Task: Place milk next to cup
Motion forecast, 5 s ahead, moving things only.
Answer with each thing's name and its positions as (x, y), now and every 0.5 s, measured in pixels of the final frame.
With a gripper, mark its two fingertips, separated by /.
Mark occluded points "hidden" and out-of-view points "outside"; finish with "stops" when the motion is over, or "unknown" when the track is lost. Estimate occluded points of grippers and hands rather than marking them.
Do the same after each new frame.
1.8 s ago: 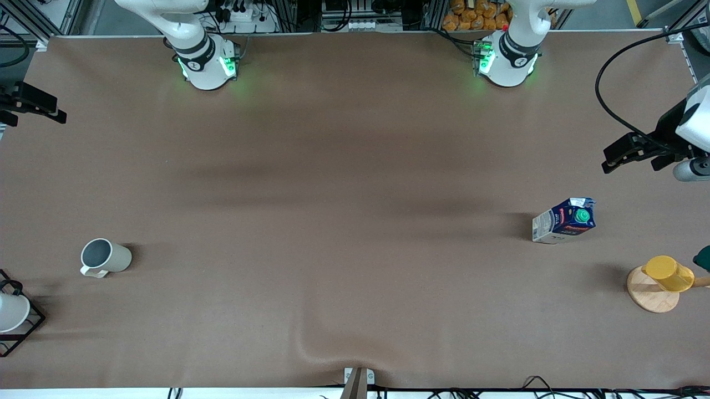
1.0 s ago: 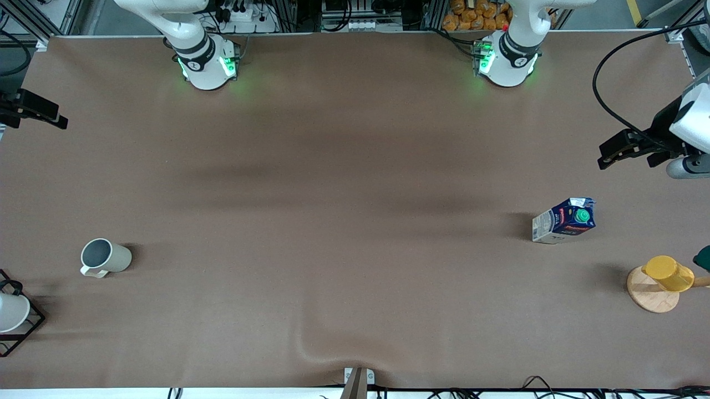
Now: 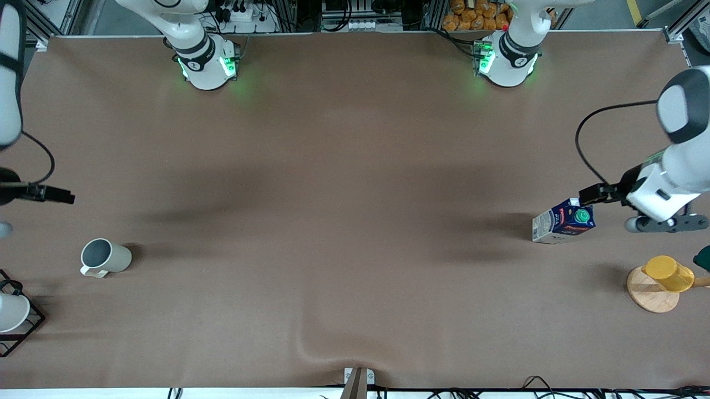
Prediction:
grey mug: (106, 257) (106, 257) (106, 257) (106, 257) (106, 257) (106, 257) (105, 256) (104, 259) (157, 251) (262, 227) (329, 211)
blue and white milk carton: (564, 221) (564, 221) (564, 221) (566, 222) (570, 225) (578, 225) (586, 223) stops
robot's left gripper: (583, 204)/(621, 202) (563, 216)/(598, 215) (565, 215)/(600, 214) (560, 217)/(593, 218) (573, 219)/(588, 220) (587, 220)/(601, 220) (596, 219)/(609, 219) stops
robot's right gripper: (31, 194)/(71, 198) (29, 238)/(70, 239) (54, 243)/(80, 254) (86, 250)/(111, 262) (98, 252)/(123, 263) (106, 252)/(130, 262) (117, 258)/(123, 260) (111, 265)/(113, 265) (171, 256)/(172, 257) (276, 229)/(277, 230) (344, 214)/(345, 215)

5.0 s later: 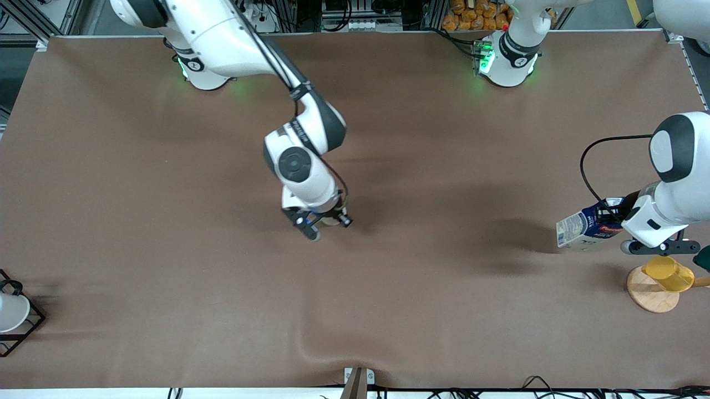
grey mug: (327, 212) (342, 204) stops
blue and white milk carton: (589, 224) (589, 224) (549, 219) (470, 196) (397, 168) (370, 153) (356, 157) (351, 167) stops
robot's left gripper: (598, 220)/(612, 219) (597, 219)/(611, 219) (557, 213)/(570, 211) (470, 192)/(484, 189) (393, 153)/(407, 153) (374, 140)/(386, 141) (353, 148)/(365, 149) (346, 161)/(358, 160) (345, 164)/(359, 163) (333, 171)/(360, 168) (326, 175)/(361, 171)
robot's right gripper: (341, 217)/(342, 218) (349, 202)/(362, 213) (292, 205)/(318, 224) (200, 205)/(233, 212) (116, 192)/(151, 192) (40, 153)/(82, 154) (34, 143)/(77, 144) (39, 150)/(83, 149) (39, 151)/(83, 150) (47, 152)/(90, 151) (47, 153)/(90, 152)

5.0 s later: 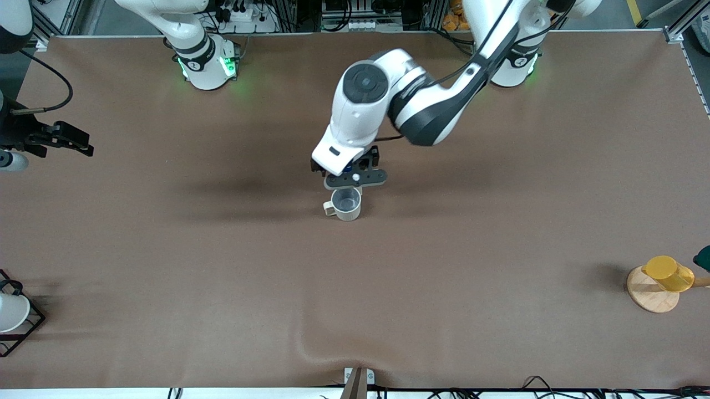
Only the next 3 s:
robot's left gripper: (324, 174)/(359, 170) (416, 194)/(454, 181) (471, 190)/(511, 180) (533, 181)/(578, 177) (557, 164)/(603, 164) (581, 162)/(626, 164) (581, 160)/(626, 162)

